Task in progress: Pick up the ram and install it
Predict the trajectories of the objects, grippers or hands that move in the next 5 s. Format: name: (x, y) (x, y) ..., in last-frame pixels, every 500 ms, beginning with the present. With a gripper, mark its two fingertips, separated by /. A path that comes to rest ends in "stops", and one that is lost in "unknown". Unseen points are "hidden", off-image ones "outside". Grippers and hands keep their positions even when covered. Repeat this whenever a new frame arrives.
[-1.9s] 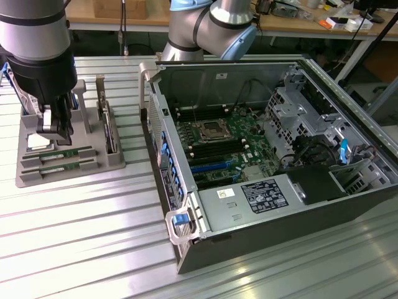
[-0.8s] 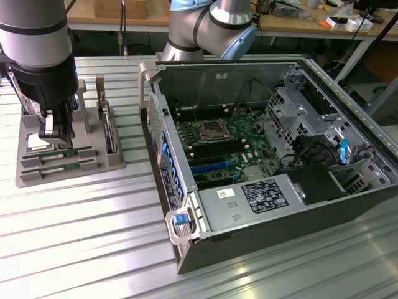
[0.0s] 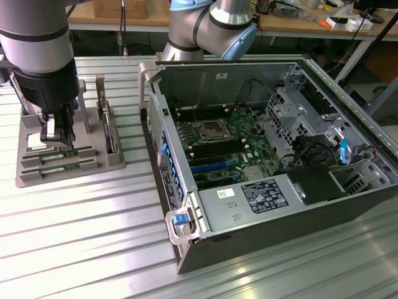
gripper: (69, 140)/(68, 149) (70, 142)/(69, 151) (70, 143)/(69, 152) (71, 144)/(70, 153) (71, 146)/(70, 154) (72, 147)/(70, 155) (72, 148)/(71, 156) (72, 149)/(71, 157) (73, 150)/(72, 158) (71, 151)/(70, 160) (70, 153)/(70, 162)

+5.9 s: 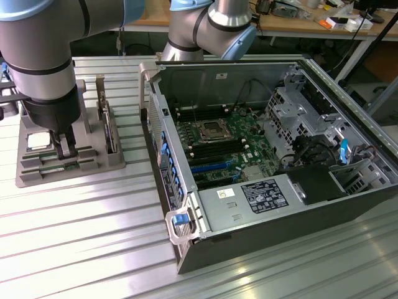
gripper: (69, 156)/(71, 164) (66, 157)/(68, 165) (65, 157)/(67, 165) (62, 159)/(63, 167) (60, 161)/(62, 169) (60, 162)/(61, 169) (60, 164)/(61, 166) stops

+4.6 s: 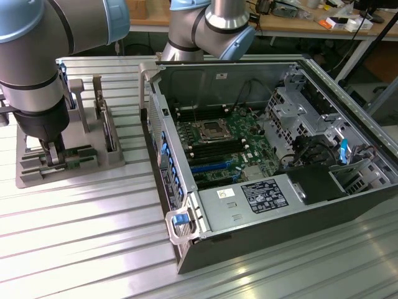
green RAM stick: (58, 166) (58, 165) (57, 164) (56, 162) (55, 160) (54, 158) (53, 156) (51, 154) (50, 151) (48, 148) (46, 143)
gripper: (61, 165)/(61, 166) (60, 164)/(61, 165) (60, 162)/(60, 164) (58, 160)/(59, 161) (58, 158)/(58, 159) (56, 154)/(56, 156) (55, 152)/(56, 153) (55, 151)/(55, 152) (53, 148)/(54, 149) (52, 144)/(52, 145) (50, 140)/(50, 141)

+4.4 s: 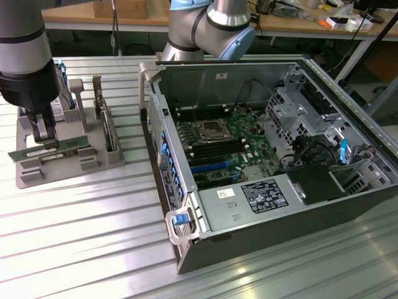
green RAM stick: (49, 149) (46, 144) (44, 140) (42, 135) (40, 130) (38, 124) (36, 118) (34, 112) (32, 107) (29, 101) (27, 97)
gripper: (52, 145)/(52, 146) (50, 141)/(51, 142) (48, 136)/(49, 137) (46, 131)/(46, 132) (44, 126)/(44, 127) (42, 120)/(42, 121) (40, 116)/(40, 117) (37, 109)/(37, 110) (34, 102)/(34, 103) (31, 96)/(32, 97) (29, 90)/(29, 91)

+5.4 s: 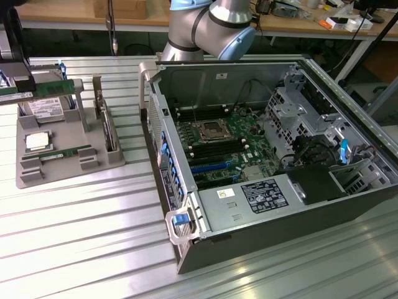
green RAM stick: (25, 93) (30, 92) (34, 91) (39, 90) (44, 90) (52, 89) (59, 89) (68, 88) (76, 88) (90, 87) (103, 87)
gripper: (27, 87)/(28, 89) (27, 85)/(27, 87) (30, 85)/(30, 86) (45, 84)/(45, 86) (51, 84)/(51, 85) (57, 84)/(58, 85) (64, 83)/(65, 85) (72, 83)/(72, 84) (84, 82)/(84, 84) (97, 82)/(98, 83) (112, 81)/(112, 82)

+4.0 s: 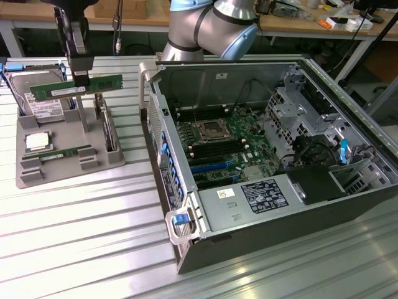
green RAM stick: (76, 88) (90, 87) (103, 87) (116, 86) (130, 85) (146, 84) (162, 83) (182, 83) (194, 82) (205, 82) (212, 82)
gripper: (84, 82)/(84, 84) (97, 82)/(98, 83) (112, 81)/(112, 82) (124, 81)/(125, 82) (134, 80)/(135, 81) (151, 79)/(152, 80) (168, 79)/(169, 80) (186, 78)/(186, 79) (198, 77)/(199, 78) (209, 77)/(210, 78) (218, 76)/(218, 77)

